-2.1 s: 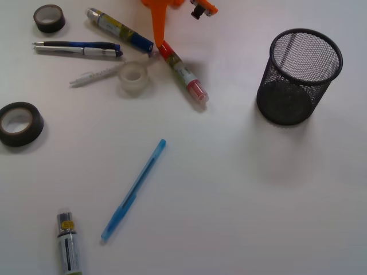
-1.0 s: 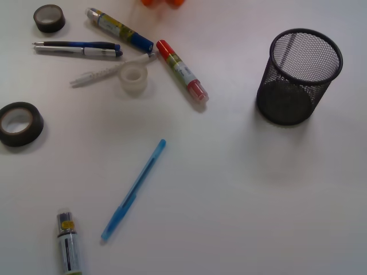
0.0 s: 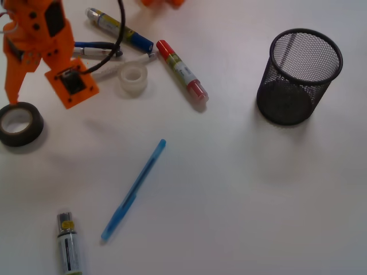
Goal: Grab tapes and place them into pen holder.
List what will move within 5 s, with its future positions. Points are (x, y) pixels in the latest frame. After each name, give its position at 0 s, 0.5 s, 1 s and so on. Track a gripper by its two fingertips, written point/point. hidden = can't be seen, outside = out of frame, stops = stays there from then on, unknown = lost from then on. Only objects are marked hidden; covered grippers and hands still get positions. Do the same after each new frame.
large black tape roll: (20, 124) (23, 121) (26, 118) (37, 108) (28, 62) hidden (308, 29) (310, 48) (299, 74) (288, 100) (288, 100)
orange gripper: (13, 104)/(59, 89) (24, 110)/(52, 100) (36, 116)/(45, 110) (48, 104)/(56, 100) (41, 61)/(56, 55) outside (306, 28)/(305, 17) (293, 42)/(295, 30) (206, 54)/(222, 41) (119, 66)/(150, 52) (113, 91)/(139, 73)

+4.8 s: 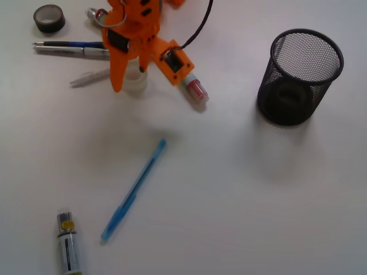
clear tape roll: (133, 77) (133, 77) (138, 70) (147, 61) hidden (306, 41) (297, 85) (288, 82) stops
white pen: (114, 69) (114, 69) (112, 64) (110, 61) stops
orange gripper: (117, 91)/(142, 72) (107, 92)/(134, 74) (126, 78)/(134, 69) (136, 74)/(143, 64) outside (303, 57)/(303, 45) (310, 69)/(306, 42) (139, 66)/(181, 49) (72, 20)/(98, 14) (40, 9)/(62, 0) (47, 18)/(59, 1)

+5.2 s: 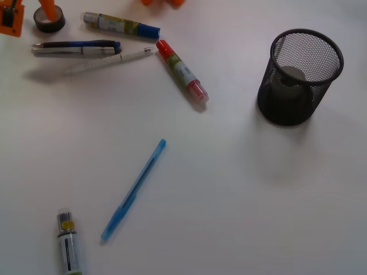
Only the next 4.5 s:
small black tape roll: (49, 18) (52, 12) (54, 4) (80, 5) hidden (317, 30) (307, 63) (292, 93) stops
orange gripper: (53, 20)/(59, 2) (50, 14)/(56, 2) (46, 7)/(53, 0) (57, 8)/(71, 0) outside (312, 44)/(310, 29) (269, 54)/(280, 31) (187, 46)/(220, 28) (102, 13)/(126, 14) (165, 45)/(165, 42)

